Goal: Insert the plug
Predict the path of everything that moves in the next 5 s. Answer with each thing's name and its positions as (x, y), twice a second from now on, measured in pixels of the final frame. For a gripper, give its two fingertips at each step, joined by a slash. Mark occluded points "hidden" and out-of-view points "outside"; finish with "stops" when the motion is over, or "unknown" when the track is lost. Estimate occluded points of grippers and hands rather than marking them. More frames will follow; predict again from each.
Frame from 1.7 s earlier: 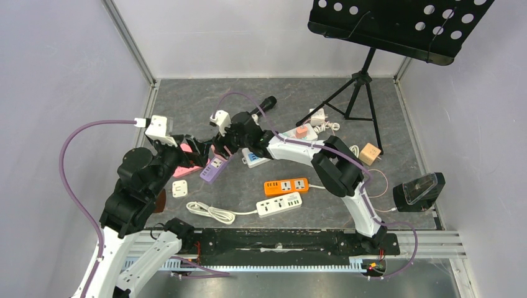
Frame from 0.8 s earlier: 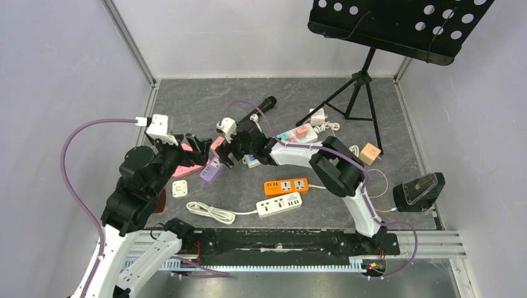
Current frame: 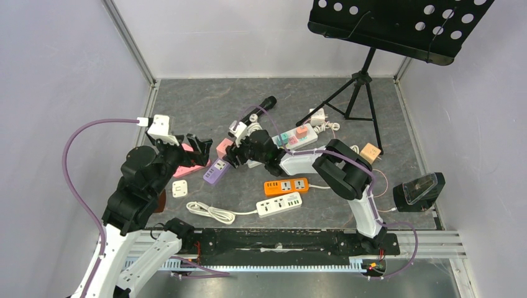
pink cube plug adapter: (225, 148) (227, 150) (229, 153) (233, 159) (233, 162) (232, 160) (230, 156) (226, 152) stops
purple power strip: (217, 170) (219, 172) (222, 175) (225, 179) (226, 180) (228, 179) (226, 176) (222, 174) stops
robot's left gripper: (186, 135)/(211, 138) (187, 136)/(212, 139) (203, 153)/(222, 152) (203, 173)/(219, 167) (210, 186)/(221, 180) (214, 188)/(223, 181) (216, 187)/(225, 180) (210, 185)/(219, 177) (208, 184)/(219, 174) (201, 166)/(217, 157) (215, 144)/(235, 147)
robot's right gripper: (225, 157)/(233, 146) (224, 158)/(232, 147) (229, 164)/(237, 152) (230, 168)/(240, 151) (226, 167)/(235, 149) (232, 167)/(239, 154) (231, 164)/(238, 152) (225, 162)/(232, 150) (221, 160)/(229, 147) (231, 159)/(245, 145) (262, 156)/(279, 144)

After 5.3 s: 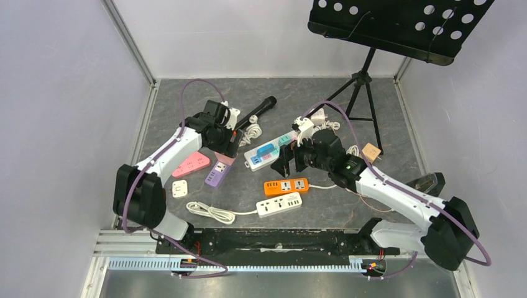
robot's left gripper: (218, 148)/(235, 155) (218, 154)/(231, 159) (219, 156)/(233, 160) (220, 158)/(234, 161) (223, 158)/(238, 157) (223, 158)/(238, 157) (218, 152)/(237, 150) (212, 141)/(231, 137) (217, 150)/(235, 148) (221, 153)/(238, 152) (221, 154)/(238, 153)
robot's right gripper: (271, 165)/(288, 154) (273, 168)/(289, 157) (273, 167)/(290, 156) (275, 164)/(292, 154) (275, 163)/(293, 154) (276, 163)/(294, 154) (279, 162)/(297, 153) (298, 157)/(320, 152) (347, 149)/(370, 154) (365, 149)/(383, 160) (366, 147)/(379, 155)

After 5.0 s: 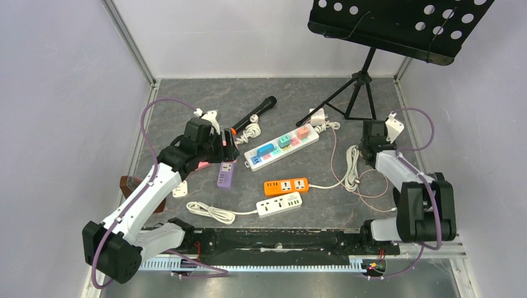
tan cube plug adapter: hidden (358, 132) (310, 134) (293, 144) (287, 154) (287, 154) (288, 152) (279, 148) (270, 149) (269, 152) (274, 161)
robot's left gripper: (222, 154)/(238, 153) (230, 154)/(246, 154) (249, 145)/(261, 151) (270, 151)/(278, 168) (282, 145)/(290, 163) (285, 147)/(292, 167) (289, 150)/(294, 166) (270, 143)/(280, 156) (262, 144)/(273, 156) (262, 147)/(273, 160) (269, 156)/(278, 169)
robot's right gripper: (366, 147)/(379, 155) (357, 130)/(369, 139) (312, 136)/(320, 134) (297, 145)/(301, 143) (290, 155)/(294, 156) (290, 156)/(293, 158) (291, 156)/(295, 160) (301, 160)/(311, 161) (320, 190)/(325, 190) (317, 193)/(321, 192) (305, 166)/(310, 166)

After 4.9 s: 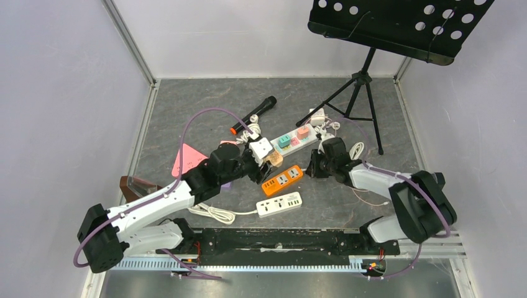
tan cube plug adapter: (273, 159) (278, 171) (279, 180) (280, 183) (278, 181) (281, 173) (283, 171) (286, 173) (284, 172) (282, 173) (295, 166)
orange power strip: (282, 180) (282, 169) stops
robot's left gripper: (268, 154)/(277, 167) (274, 166)/(279, 181) (280, 173)/(278, 189) (281, 178)/(277, 194) (279, 176)/(277, 192) (279, 162)/(279, 186) (282, 166)/(281, 184) (284, 168)/(283, 186) (282, 169)/(281, 186) (279, 167)/(279, 186) (256, 147)/(271, 160)
robot's right gripper: (307, 171)/(311, 171) (303, 159)/(315, 157) (296, 182)/(303, 160) (283, 199)/(283, 174) (279, 190)/(280, 174) (281, 184)/(283, 167) (284, 183)/(285, 164) (282, 186)/(284, 157) (281, 182)/(283, 165) (278, 180)/(282, 165) (293, 163)/(306, 156)

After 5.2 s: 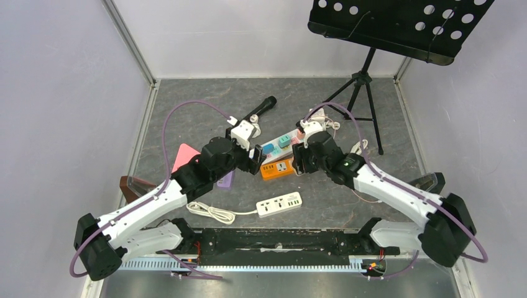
robot's left gripper: (249, 144)/(266, 155) (244, 143)/(263, 153) (242, 142)/(262, 152) (242, 142)/(261, 151) (241, 141)/(261, 151) (241, 141)/(261, 151) (240, 141)/(260, 150) (239, 141)/(259, 151) stops
robot's right gripper: (295, 163)/(308, 158) (292, 158)/(305, 155) (289, 155)/(303, 153) (288, 157)/(301, 153) (289, 162)/(302, 157) (289, 160)/(302, 156) (288, 166)/(308, 158) (289, 167)/(304, 161) (288, 166)/(301, 161) (286, 162)/(302, 155) (291, 113)/(311, 109)

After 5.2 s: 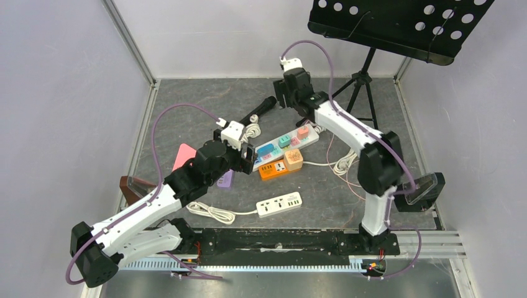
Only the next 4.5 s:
white cube plug adapter: hidden hidden hidden hidden hidden hidden hidden hidden (315, 108) (304, 125)
robot's left gripper: (236, 144)/(257, 154) (238, 146)/(258, 155) (237, 146)/(258, 155) (236, 146)/(257, 154) (235, 145)/(256, 154) (235, 145)/(255, 153) (234, 145)/(255, 153) (234, 145)/(255, 153) (235, 144)/(255, 153) (249, 146)/(266, 159)
robot's right gripper: (285, 98)/(304, 93) (304, 114)/(316, 111) (312, 119)/(332, 118) (312, 116)/(329, 115) (311, 119)/(329, 116) (310, 118)/(328, 115) (318, 123)/(331, 122) (328, 114)/(342, 114) (320, 109)/(333, 109) (302, 134)/(309, 131)

